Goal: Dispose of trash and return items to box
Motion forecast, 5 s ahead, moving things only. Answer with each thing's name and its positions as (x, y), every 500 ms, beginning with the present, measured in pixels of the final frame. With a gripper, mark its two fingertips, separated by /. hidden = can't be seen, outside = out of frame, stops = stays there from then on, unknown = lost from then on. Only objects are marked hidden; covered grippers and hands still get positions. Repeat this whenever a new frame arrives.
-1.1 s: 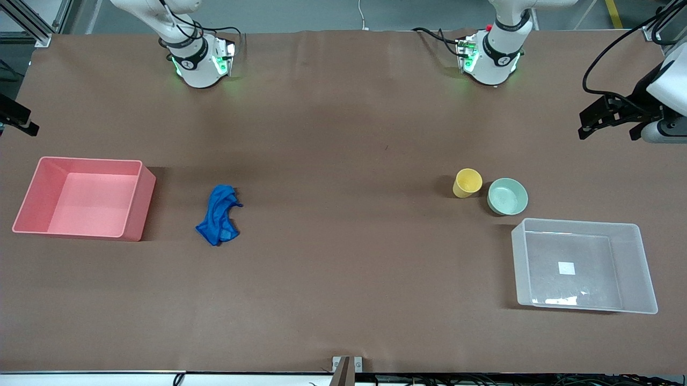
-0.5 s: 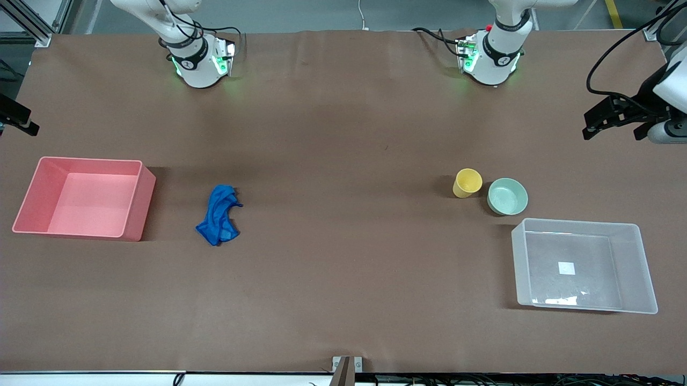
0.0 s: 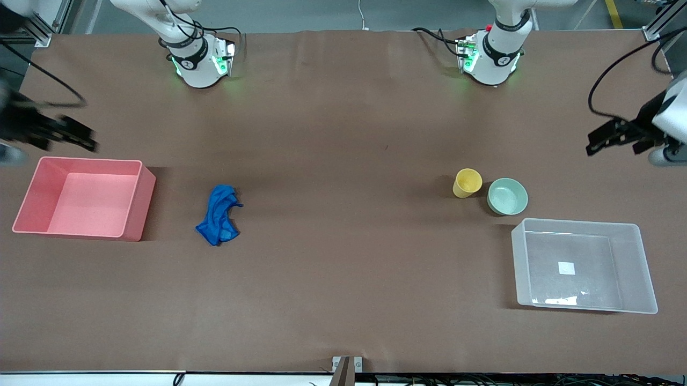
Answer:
blue cloth: (219, 216) (219, 216) (219, 216) (219, 216) (220, 217) (142, 196) (103, 187) (108, 192) (112, 197) stops
green bowl: (508, 196) (508, 196) (508, 196) (508, 196) (510, 199) (530, 189) (544, 199) (551, 231) (557, 263) (554, 268) (553, 268)
robot's left gripper: (589, 153)/(632, 151) (548, 182)/(580, 179) (520, 191)/(548, 188) (515, 198)/(533, 195) (523, 199)/(525, 199) (540, 178)/(541, 177) (572, 216)/(574, 215) (585, 258)/(587, 258) (577, 269)/(579, 269) (572, 273)/(591, 271) (591, 227)/(629, 228)
robot's right gripper: (50, 147)/(94, 148) (161, 197)/(193, 196) (193, 209)/(220, 207) (205, 210)/(227, 209) (216, 211)/(220, 211) (164, 194)/(169, 194) (44, 171)/(50, 170) (80, 193)/(84, 192) (103, 191)/(111, 191) (69, 202)/(98, 200) (41, 179)/(76, 182)

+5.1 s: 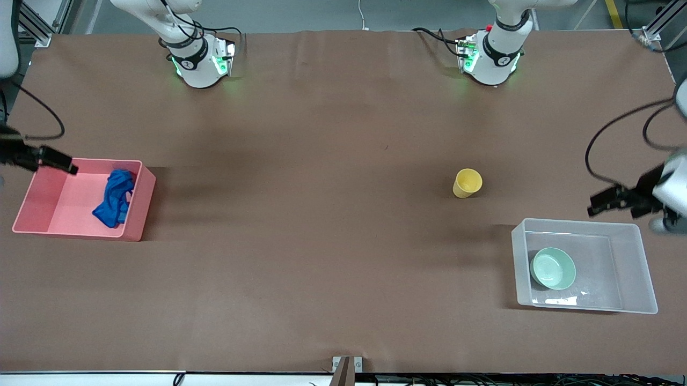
yellow cup: (467, 182) (467, 182) (467, 182) (467, 182) (467, 182) (468, 183) (483, 190) (535, 232) (567, 254) (572, 259) (568, 260)
robot's left gripper: (591, 213)/(631, 215) (581, 144)/(623, 148) (527, 151)/(565, 154) (482, 174)/(512, 177) (467, 185)/(490, 188) (475, 187)/(478, 188) (490, 192)/(491, 193) (551, 235)/(553, 235) (582, 263)/(583, 264) (570, 262)/(574, 263) (576, 263)/(606, 266)
robot's right gripper: (38, 169)/(75, 171) outside/(31, 120) outside/(38, 131) stops

